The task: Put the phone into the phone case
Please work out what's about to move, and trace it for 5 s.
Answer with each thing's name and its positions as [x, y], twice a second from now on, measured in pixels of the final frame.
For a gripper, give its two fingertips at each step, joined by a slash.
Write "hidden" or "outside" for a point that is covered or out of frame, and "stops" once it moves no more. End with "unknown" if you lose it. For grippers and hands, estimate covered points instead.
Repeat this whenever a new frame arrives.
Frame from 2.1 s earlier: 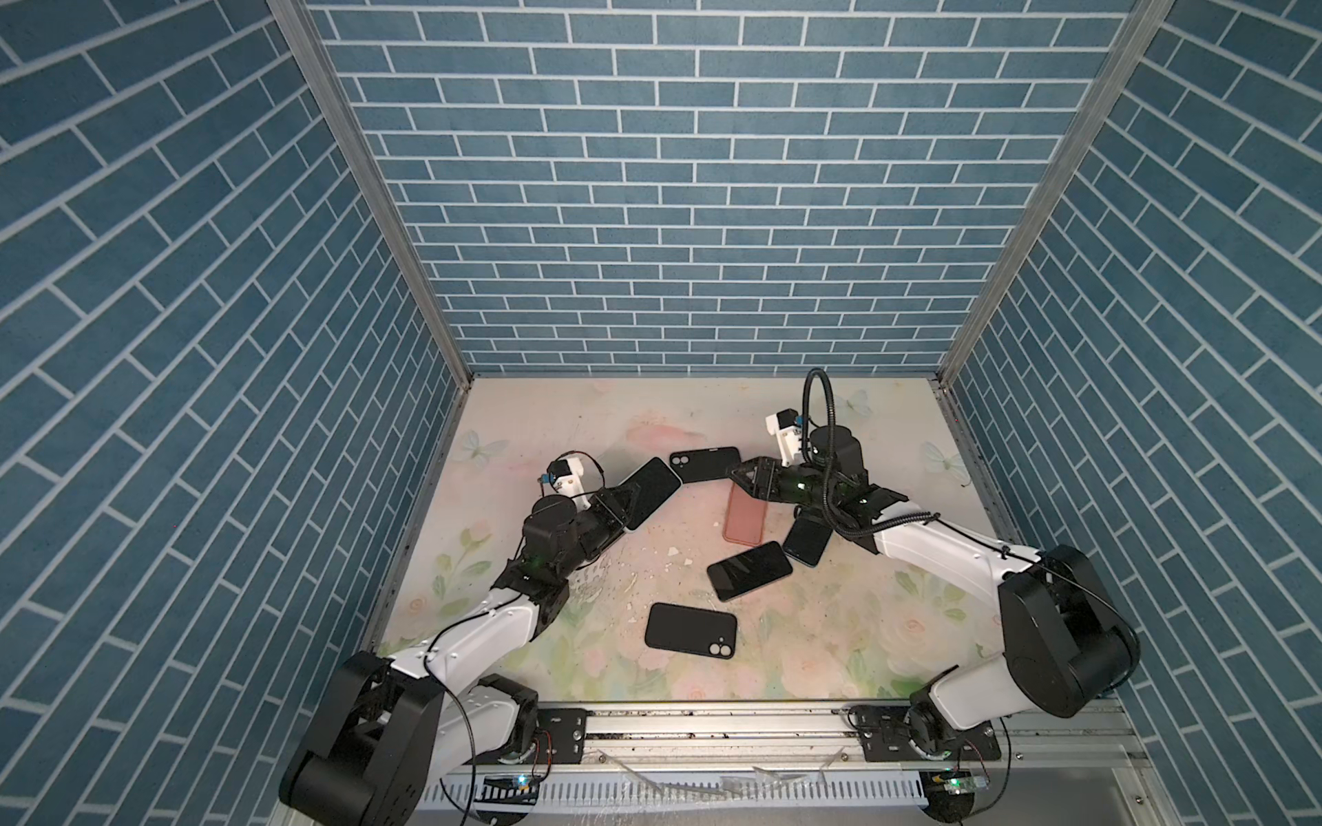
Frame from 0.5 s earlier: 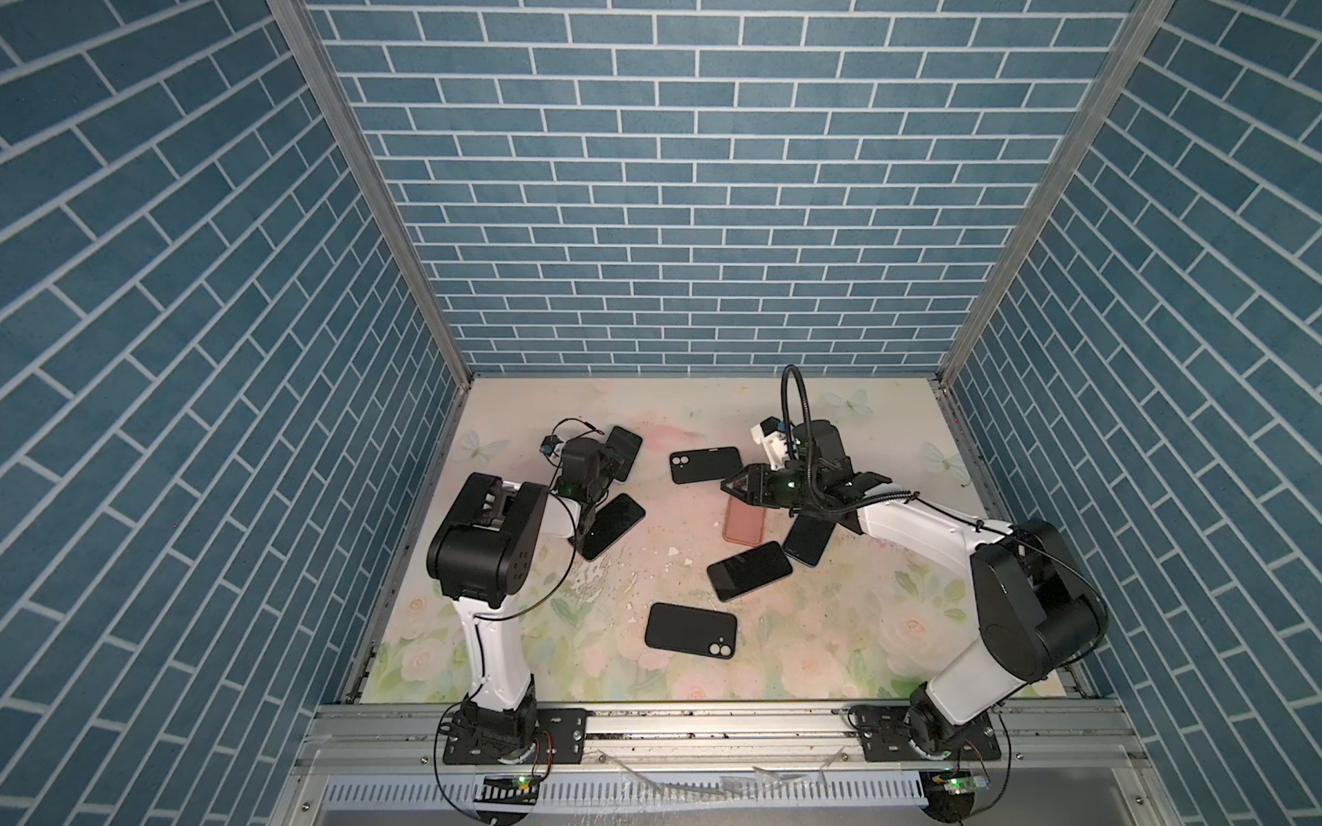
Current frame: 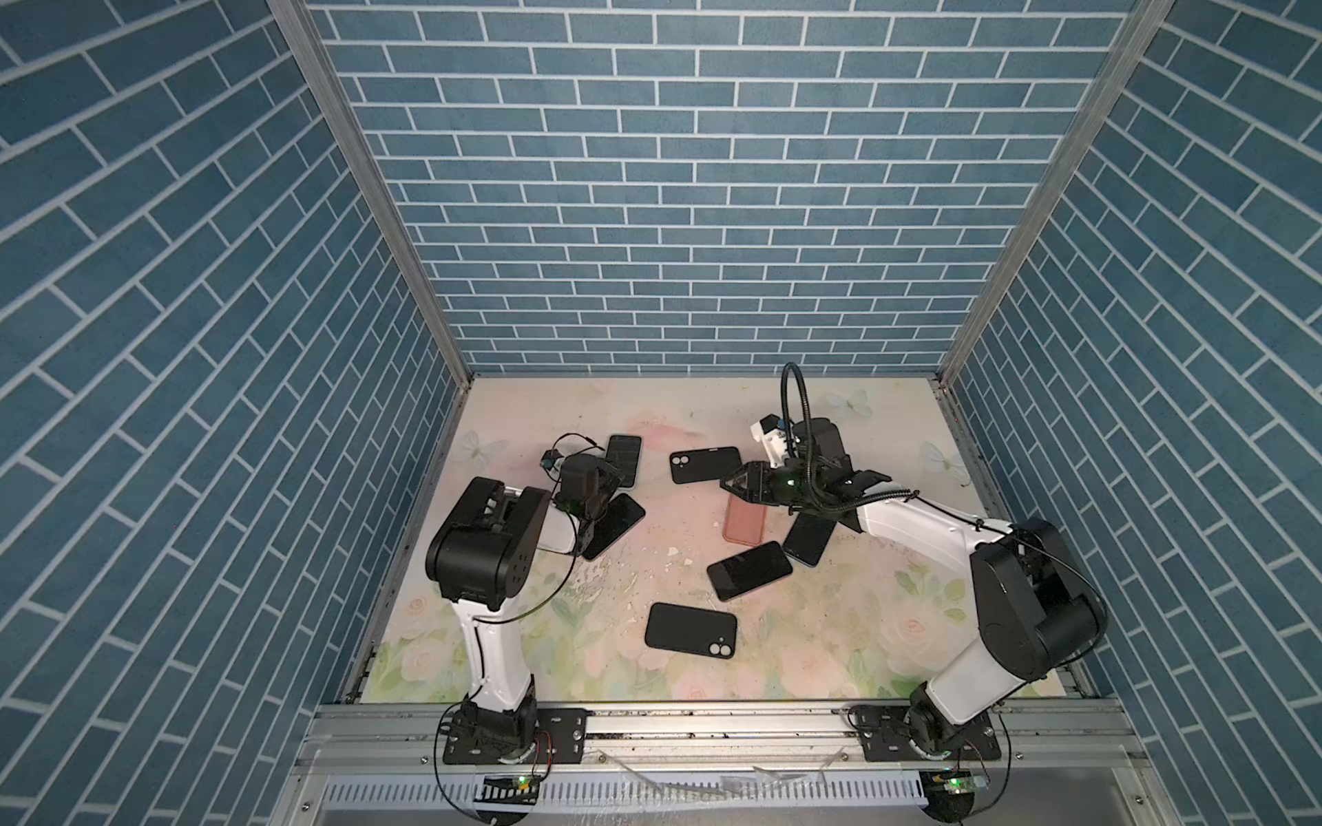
black phone: [622, 460] [628, 465] [630, 465] [630, 465] [630, 465] [630, 465] [628, 471] [626, 483] stops
robot's left gripper: [605, 476]/[615, 461] [609, 488]/[620, 473] [619, 501]/[628, 487] [614, 519]/[631, 501] [557, 527]/[598, 499] [555, 553]/[593, 522] [561, 544]/[595, 513] [555, 554]/[589, 521] [556, 564]/[589, 530] stops
robot's right gripper: [721, 483]/[733, 485] [722, 483]/[733, 485] [723, 486]/[735, 489] [713, 478]/[726, 479] [667, 496]/[688, 493] [632, 507]/[654, 504] [614, 523]/[632, 520] [614, 537]/[630, 535] [612, 537]/[630, 534] [603, 512]/[622, 507] [612, 522]/[629, 517]

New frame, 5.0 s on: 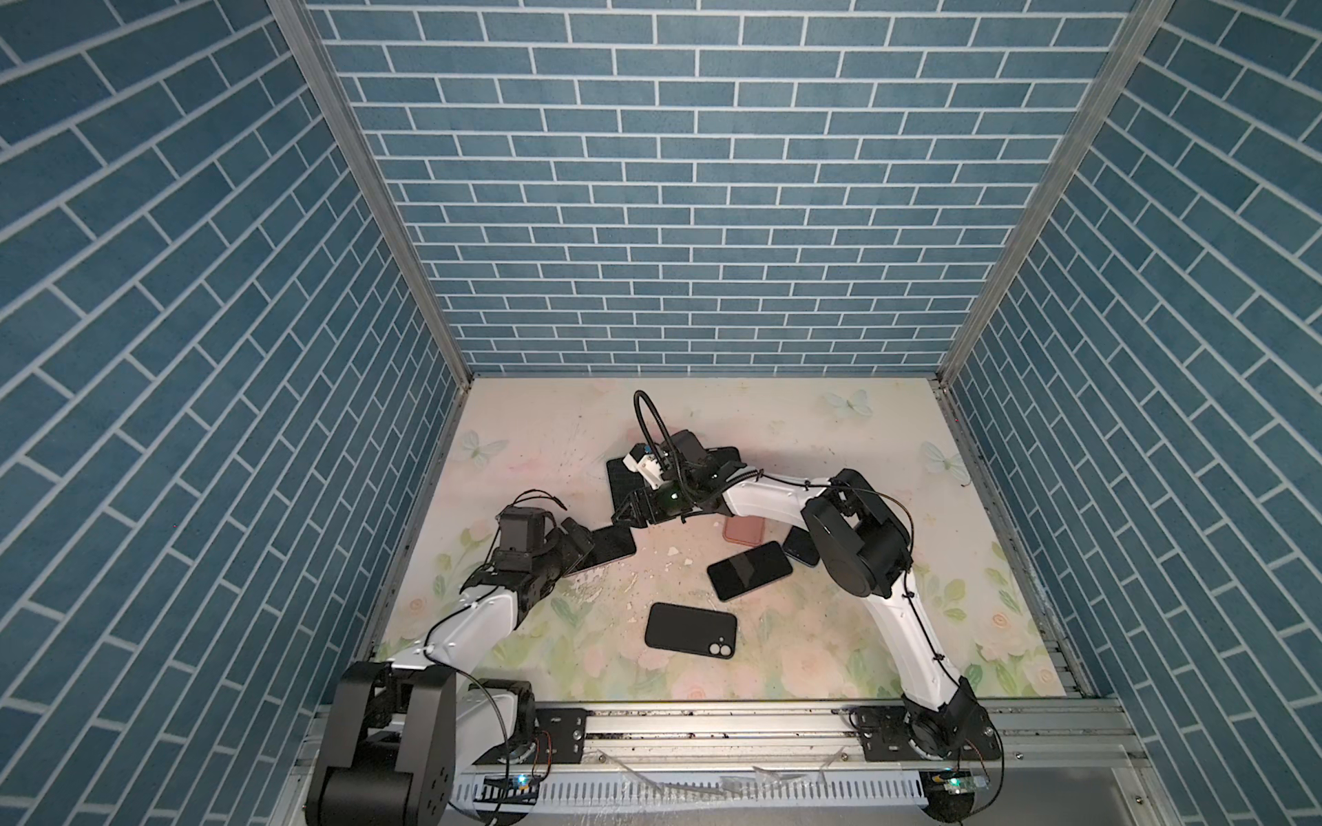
black phone: [599, 545] [605, 542] [616, 535] [621, 531] [622, 525] [626, 521] [626, 518] [651, 473] [627, 469] [612, 474] [601, 475]
robot's left gripper: [557, 566]/[589, 533] [562, 566]/[591, 538] [572, 549]/[599, 527] [580, 543]/[604, 524] [587, 529]/[606, 513] [610, 525]/[619, 518] [613, 522]/[616, 520] [635, 474]/[638, 473] [611, 469]/[615, 468] [603, 481]/[607, 481] [593, 481]/[598, 480]
robot's right gripper: [612, 522]/[629, 517] [626, 541]/[643, 536] [630, 540]/[647, 536] [642, 531]/[654, 533] [646, 532]/[660, 534] [647, 534]/[661, 535] [667, 518]/[681, 519] [727, 471]/[748, 468] [727, 510]/[749, 503] [725, 511]/[738, 505] [716, 530]/[716, 530]

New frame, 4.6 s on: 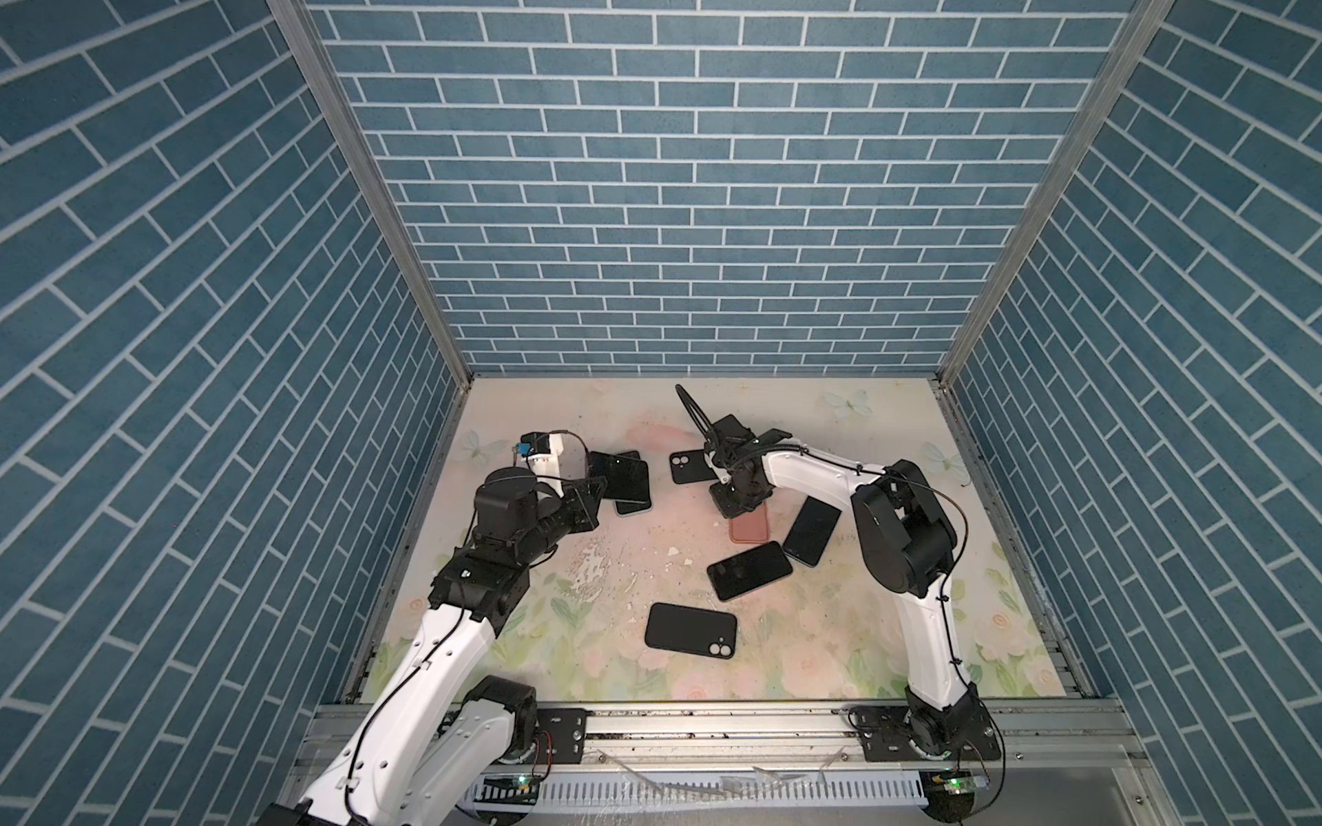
black phone: [609, 475] [599, 475] [591, 484] [593, 490] [615, 498] [624, 496] [626, 491] [633, 494] [666, 481] [700, 454] [715, 443]
pink phone case: [748, 514] [722, 526] [703, 526] stops
robot's left gripper: [602, 481]/[606, 480] [588, 481]/[592, 480] [575, 489]/[579, 488] [577, 498]/[580, 497] [598, 498]/[602, 497] [608, 496]/[612, 495] [608, 494]/[612, 493] [613, 497]/[616, 496] [646, 485]/[648, 483] [680, 458]/[681, 456] [693, 450]/[693, 448]
robot's right gripper: [725, 511]/[734, 507] [712, 535]/[712, 535] [700, 544]/[700, 544] [704, 557]/[705, 542] [713, 522]/[721, 506] [731, 531]/[745, 527] [728, 527]/[736, 525] [734, 510]/[747, 507] [764, 455]/[779, 458] [761, 448]/[767, 455] [751, 451]/[752, 457]

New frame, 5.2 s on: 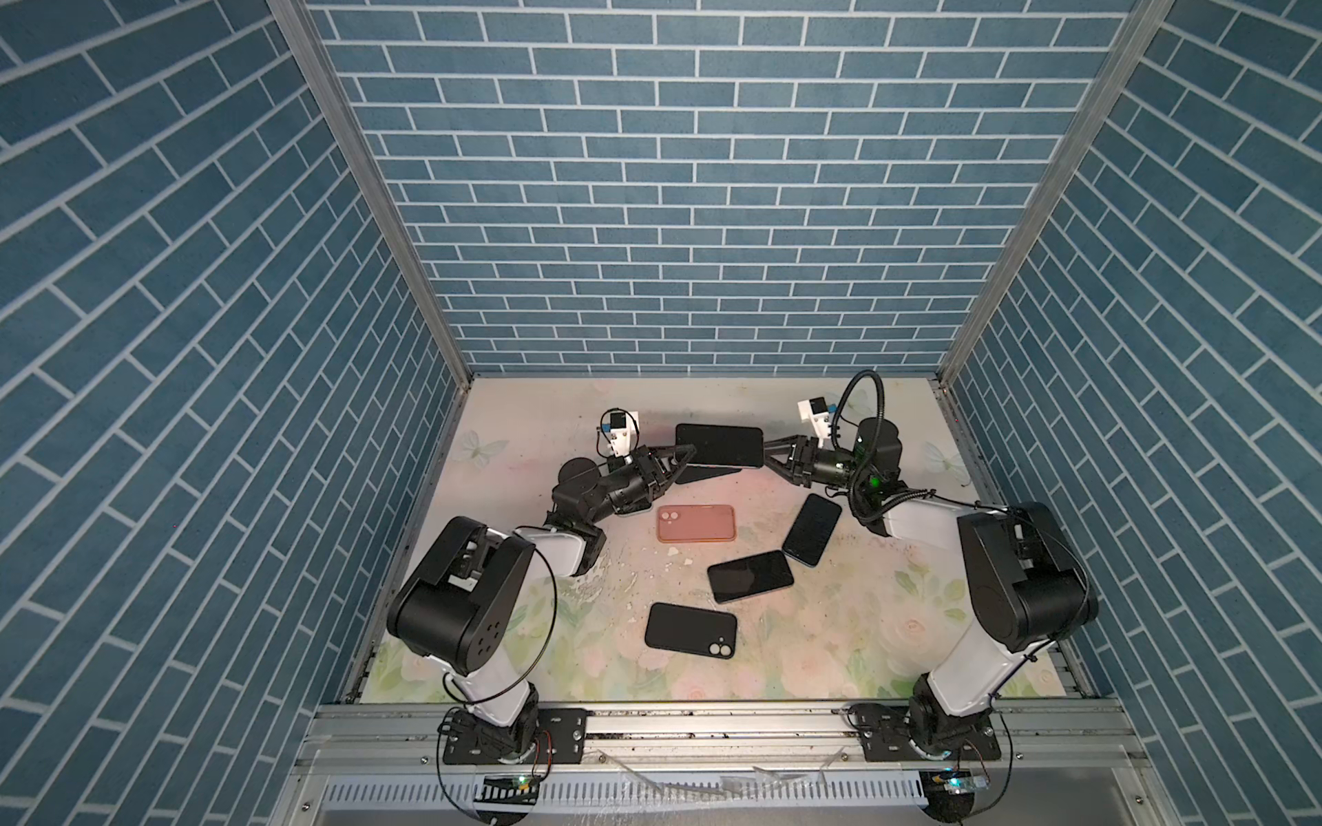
black phone: [719, 444] [721, 446] [723, 446] [721, 456] [704, 498] [699, 507] [696, 510] [695, 510] [697, 513] [704, 521] [712, 522]
robot's left gripper: [694, 450]/[695, 448] [695, 451]/[695, 450] [699, 452]/[699, 450] [688, 464]/[694, 453] [635, 491]/[666, 478] [634, 523]/[666, 507] [646, 530]/[675, 513] [656, 528]/[684, 510] stops
robot's right gripper: [756, 447]/[758, 454] [764, 440]/[766, 448] [750, 447]/[750, 449] [749, 454]/[749, 455] [731, 488]/[733, 489] [716, 499]/[718, 500] [715, 504]/[717, 505] [711, 507]/[713, 508] [714, 513]/[718, 514] [721, 529]/[734, 531] [736, 518]/[755, 514]

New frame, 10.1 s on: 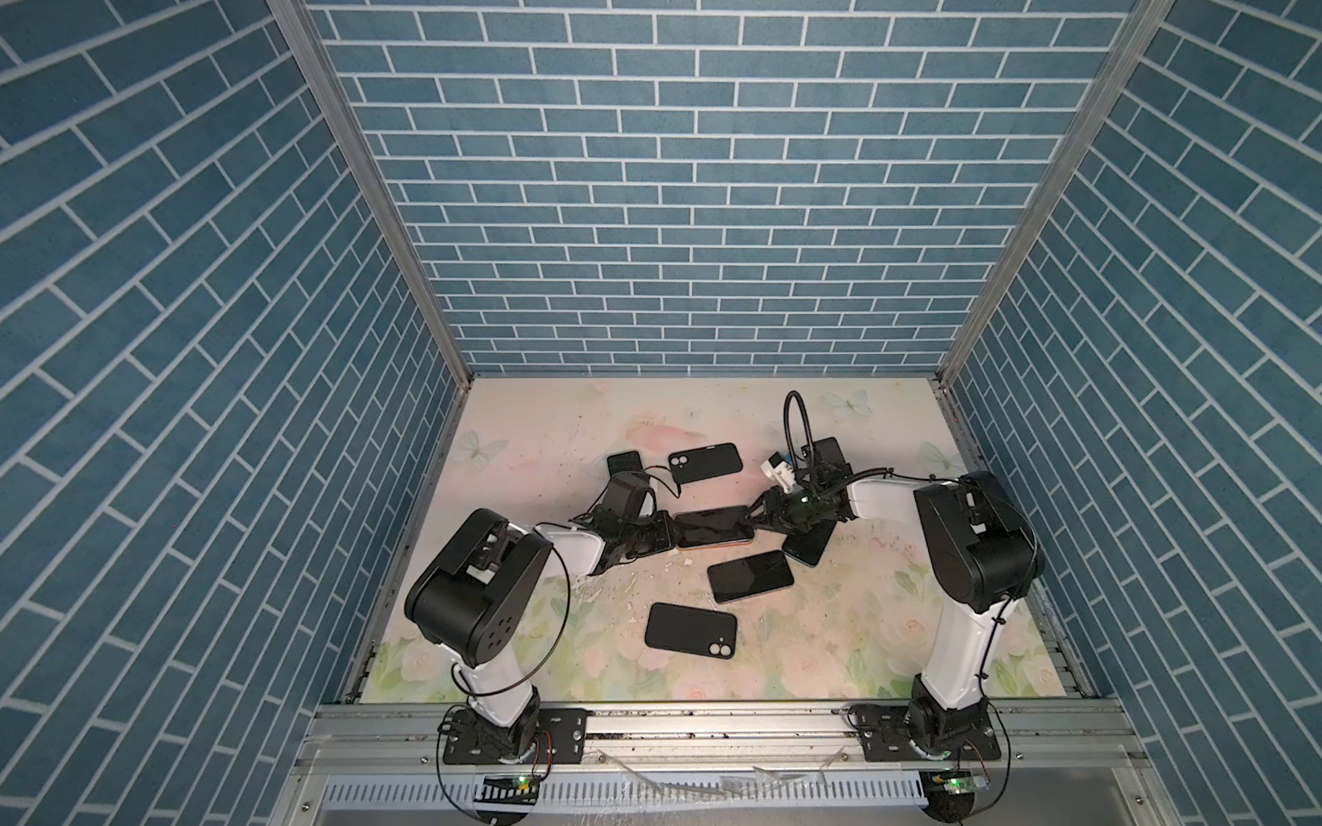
black phone: [715, 525] [714, 526] [711, 525] [709, 526] [711, 524] [710, 522] [706, 516] [704, 516] [705, 514] [706, 510] [729, 446]
pink phone case: [715, 527] [714, 528] [711, 527] [709, 528] [711, 526] [710, 525] [706, 518] [704, 518] [705, 517] [706, 512] [729, 446]
robot's left gripper: [675, 535]/[684, 533] [677, 537]/[685, 534] [674, 535]/[685, 531] [664, 538]/[694, 528] [671, 531]/[702, 520] [672, 529]/[697, 517] [679, 520]/[701, 509] [682, 531]/[696, 524] [690, 519]/[696, 516] [695, 513]/[699, 512] [711, 447]/[713, 447]
robot's right gripper: [740, 521]/[749, 525] [747, 523]/[750, 524] [745, 522]/[747, 522] [740, 523]/[754, 526] [736, 524]/[751, 527] [732, 520]/[744, 524] [727, 516]/[739, 520] [728, 517]/[738, 520] [729, 515]/[738, 518] [758, 501]/[770, 506] [799, 443]/[805, 447]

